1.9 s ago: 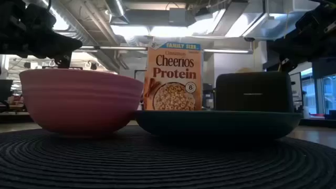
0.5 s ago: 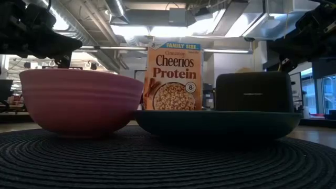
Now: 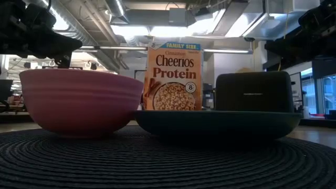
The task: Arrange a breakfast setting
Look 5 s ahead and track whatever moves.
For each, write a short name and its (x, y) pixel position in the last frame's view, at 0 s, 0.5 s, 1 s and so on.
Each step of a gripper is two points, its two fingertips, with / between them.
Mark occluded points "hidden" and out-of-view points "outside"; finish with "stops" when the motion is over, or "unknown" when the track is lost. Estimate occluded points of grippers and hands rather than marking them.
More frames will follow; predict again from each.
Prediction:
Cheerios Protein cereal box: (173, 82) (173, 82) (173, 82) (173, 82) (173, 82) (173, 82) (174, 82) (178, 82) (181, 82) (180, 77) (171, 66)
robot's left gripper: (81, 45)/(81, 45) (81, 45)/(81, 45) (89, 33)/(89, 33) (97, 26)/(97, 22) (128, 26)/(134, 20) (136, 32)/(142, 28) (134, 63)/(139, 60) (141, 82)/(145, 81) (153, 87)/(155, 87) (163, 90)/(164, 90) (151, 66)/(151, 66)
robot's right gripper: (263, 48)/(263, 48) (261, 42)/(261, 42) (261, 36)/(261, 36) (262, 9)/(261, 17) (245, 1)/(247, 19) outside/(238, 15) (234, 3)/(238, 19) (234, 4)/(238, 20) (234, 4)/(238, 20) (233, 2)/(237, 19) outside/(230, 9)

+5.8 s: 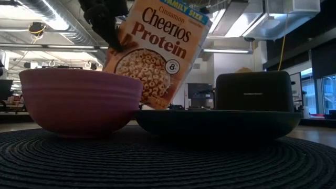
Cheerios Protein cereal box: (156, 48) (160, 43) (162, 36) (163, 18) (160, 5) (163, 2) (167, 2) (157, 4) (130, 5) (85, 18) (77, 20)
robot's left gripper: (122, 50)/(122, 50) (129, 43)/(129, 43) (134, 37)/(133, 35) (116, 28)/(116, 21) (112, 19)/(115, 6) outside outside outside (93, 1)/outside (48, 14)/(27, 3) (38, 24)/(14, 19)

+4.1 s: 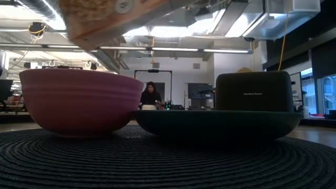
Cheerios Protein cereal box: (123, 5) (79, 20) (76, 19) (74, 19) (66, 22) (55, 23) (52, 25) (53, 27) (54, 26) (55, 26) (57, 23)
robot's left gripper: outside (45, 17)/(24, 8) (38, 24)/(15, 19) (48, 8)/(27, 5) (48, 8)/(27, 7) (53, 9)/(34, 12) (61, 2)/(45, 8) outside/(49, 5) outside/(48, 6) (54, 2)/(36, 8) (49, 2)/(29, 5)

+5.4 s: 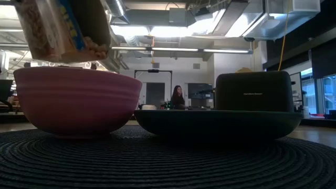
Cheerios Protein cereal box: (60, 18) (55, 11) (50, 7) (57, 3) hidden hidden hidden (159, 1) (160, 4) (165, 6) (166, 19)
robot's right gripper: outside outside outside outside outside outside outside outside outside outside (185, 2)/(184, 4)

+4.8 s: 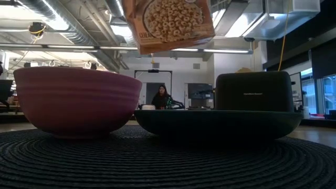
Cheerios Protein cereal box: (168, 6) (161, 44) (163, 74) (168, 81) stops
robot's left gripper: outside (150, 15)/(150, 15) (159, 46)/(159, 46) (160, 52)/(160, 52) (158, 51)/(160, 50) (151, 31)/(155, 29) outside outside outside outside outside
robot's right gripper: outside (193, 0)/(194, 7) (199, 3)/(200, 11) (199, 3)/(201, 12) (198, 2)/(200, 12) (201, 5)/(205, 14) (219, 24)/(225, 30) (242, 49)/(245, 52) (241, 62)/(243, 63) (241, 66)/(243, 68) (243, 74)/(245, 75)

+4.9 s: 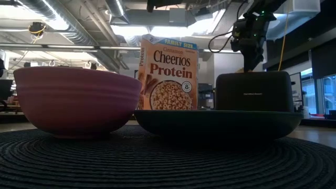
bagel half: (245, 80) (242, 78) (243, 64) (233, 38) hidden hidden (200, 2) (191, 24) (185, 61) (197, 87) hidden
robot's left gripper: outside outside (180, 1)/outside outside outside outside outside (177, 19)/(177, 18) (180, 53)/(180, 51) (189, 77)/(190, 75) (187, 100)/(188, 98)
robot's right gripper: (244, 74)/(246, 76) (244, 71)/(245, 71) (247, 56)/(247, 56) (242, 34)/(242, 35) outside outside outside outside outside outside/(233, 1) outside/(236, 4)

